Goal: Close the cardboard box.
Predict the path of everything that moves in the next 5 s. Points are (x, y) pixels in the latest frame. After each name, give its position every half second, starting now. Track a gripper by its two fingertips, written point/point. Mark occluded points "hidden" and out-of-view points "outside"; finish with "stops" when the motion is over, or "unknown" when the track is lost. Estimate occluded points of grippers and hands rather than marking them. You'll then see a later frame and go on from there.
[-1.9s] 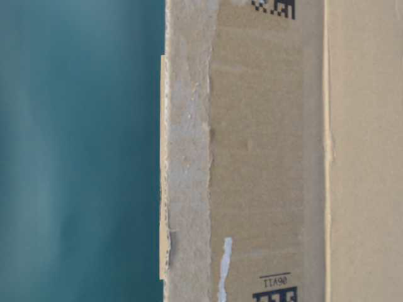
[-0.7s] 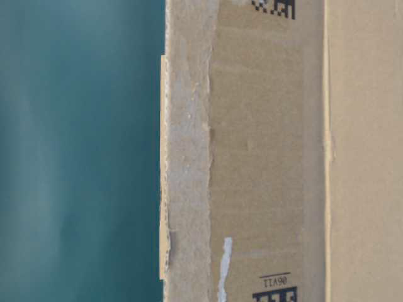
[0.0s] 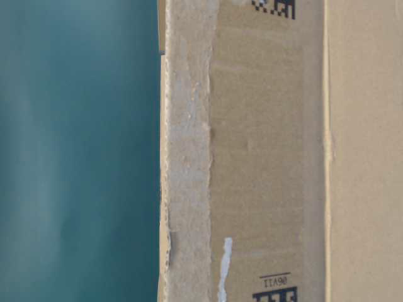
cardboard box: (283, 151) (283, 151) (283, 151) (283, 151) (283, 151) (283, 151) (283, 151) (283, 151) (283, 151) (285, 151) (296, 153)
left gripper: outside outside outside (211, 179)/(215, 182) (208, 130)/(212, 133) (242, 114)/(246, 116) (248, 113)/(252, 116) stops

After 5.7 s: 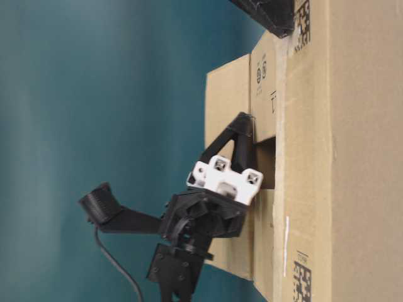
cardboard box: (311, 155) (308, 155) (304, 155) (303, 155) (302, 155) (303, 155) (313, 154) (322, 153) (327, 153) stops
left gripper: (246, 114)/(251, 116) (208, 134)/(212, 137) (171, 155)/(173, 158) (184, 167)/(186, 171) (187, 169)/(189, 173) (194, 168)/(196, 172) (221, 168)/(225, 172) (248, 167)/(253, 172) (266, 168)/(271, 173) (236, 184)/(243, 189) (198, 204)/(209, 209)
right gripper: (281, 37)/(291, 33) (281, 39)/(291, 34) (280, 40)/(290, 36) (280, 40)/(290, 36) (280, 40)/(290, 36) (279, 41)/(289, 37) (277, 43)/(287, 38) (275, 45)/(285, 40) (268, 52)/(277, 47) (264, 55)/(273, 50) (263, 56)/(271, 51)

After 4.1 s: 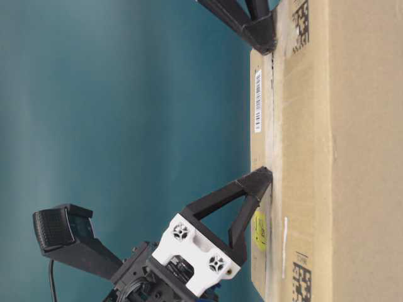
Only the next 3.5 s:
left gripper: (266, 168)/(271, 173) (228, 188)/(237, 193) (190, 208)/(202, 213) (223, 274)/(238, 277) (266, 267)/(276, 271) (266, 265)/(276, 269) stops

